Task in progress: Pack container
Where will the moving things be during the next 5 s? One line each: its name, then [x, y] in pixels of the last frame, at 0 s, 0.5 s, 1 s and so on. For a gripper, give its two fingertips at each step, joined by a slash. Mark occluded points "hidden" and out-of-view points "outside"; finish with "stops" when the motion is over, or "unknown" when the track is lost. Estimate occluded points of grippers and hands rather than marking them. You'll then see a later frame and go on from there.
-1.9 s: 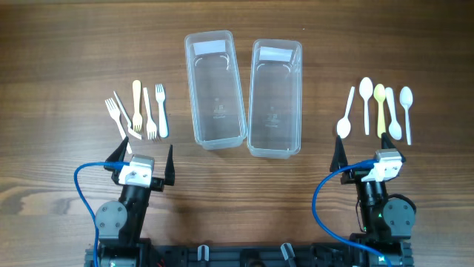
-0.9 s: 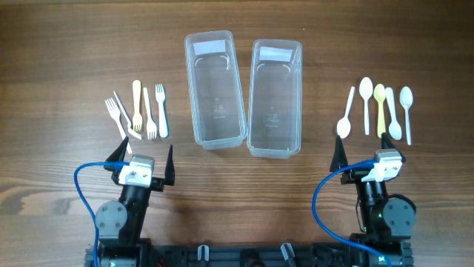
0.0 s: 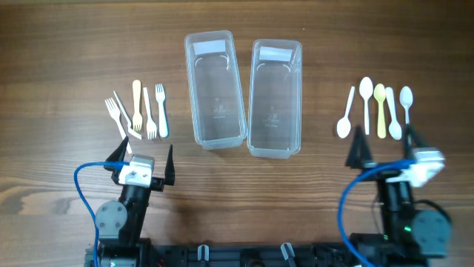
white plastic spoon: [346, 115] [346, 115] [346, 115] [346, 115] [346, 115] [346, 115] [346, 115] [346, 115] [352, 113] [303, 79] [283, 99]
robot's right gripper: [361, 125]/[406, 123] [355, 76]/[398, 78] [344, 94]/[358, 97] [339, 108]/[351, 112] [341, 107]/[353, 110] [338, 104]/[351, 107] [338, 108]/[350, 110] [340, 111]/[350, 114] [351, 108]/[352, 109] [300, 79]/[300, 79] [266, 97]/[282, 96]

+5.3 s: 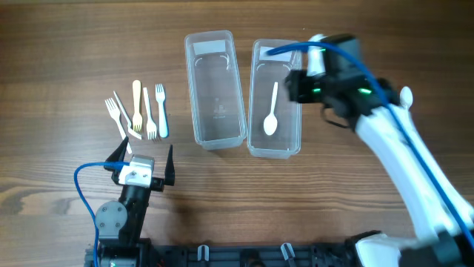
white plastic spoon: hidden [366, 104] [366, 104] [365, 104] [360, 102] [343, 87] [315, 78] [265, 104] [260, 109] stops
robot's right gripper: [293, 78]/[315, 78] [375, 93]/[399, 98] [364, 91]/[383, 95] [354, 106]/[373, 109] [358, 104]/[359, 104] [361, 93]/[361, 93] [305, 75]/[306, 75] [275, 77]/[295, 76] [376, 92]/[404, 98] [373, 103]/[389, 106] [370, 105]/[383, 107]

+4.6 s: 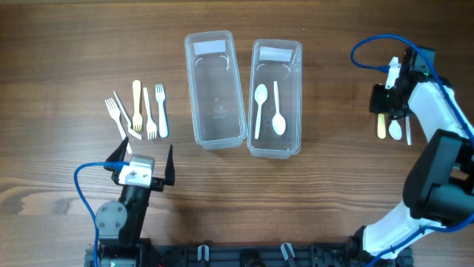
yellow plastic spoon: [380, 110] [377, 109] [371, 103] [334, 88] [280, 86] [272, 97] stops
wide-handled white spoon: [393, 115] [393, 115] [393, 115] [393, 115] hidden hidden [393, 115] [393, 115] [393, 115] [383, 112] [369, 99]
robot's right gripper: [372, 105]/[386, 107] [368, 107]/[381, 109] [372, 105]/[374, 105] [337, 68]/[339, 68] [271, 79]/[274, 79] [336, 60]/[359, 59] [402, 98]/[420, 101] [388, 110]/[405, 112] [384, 116]/[400, 118] [377, 113]/[382, 114] [363, 107]/[364, 108]

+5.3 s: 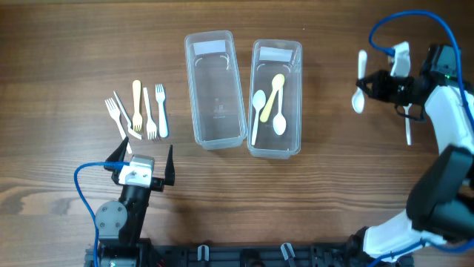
wide-handled white spoon: [360, 83] [314, 97] [274, 115] stops
white plastic spoon: [407, 113] [407, 113] [407, 113] hidden [407, 113] [405, 112] [391, 107] [364, 93] [302, 75] [271, 85] [273, 91]
robot's right gripper: [357, 82]/[358, 82] [278, 71]/[279, 71] [269, 75]/[290, 74] [369, 85]/[394, 89] [398, 111]/[420, 114] [394, 107]/[409, 109] [394, 107]/[395, 107] [363, 92]/[364, 93] [279, 73]/[280, 73] [264, 78]/[280, 78] [326, 61]/[367, 56]

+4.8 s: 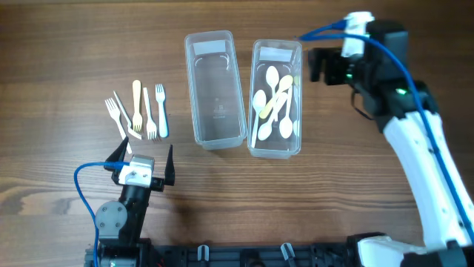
light blue plastic fork: [161, 111] [161, 111] [161, 111] [161, 111] [161, 111] [161, 111] [161, 111] [161, 111] [151, 75] [185, 85] [210, 103]
robot's left gripper: [129, 137]/[170, 146] [129, 137]/[170, 146] [129, 137]/[170, 146] [138, 132]/[177, 143] [129, 92]/[167, 87] [156, 109]/[173, 106] [152, 104]/[169, 101] [162, 108]/[163, 108] [151, 74]/[151, 74] [208, 77]/[209, 77] [195, 75]/[216, 72]
robot's right gripper: [312, 55]/[350, 51] [330, 61]/[372, 55] stops

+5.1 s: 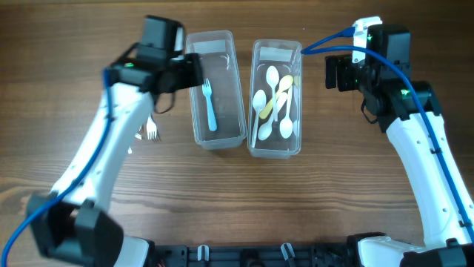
white plastic fork: [150, 115] [150, 115] [150, 115] [151, 114] [154, 118] [179, 91] [206, 99] [228, 111] [232, 113] stops
robot's left gripper: [181, 74]/[202, 70] [137, 108]/[154, 102] [141, 123]/[157, 118] [149, 119]/[164, 117] [156, 117]/[156, 117] [168, 82]/[169, 82] [217, 95]/[219, 95] [203, 75]/[221, 74] [129, 85]/[150, 83] [129, 103]/[147, 102] [141, 108]/[151, 108]

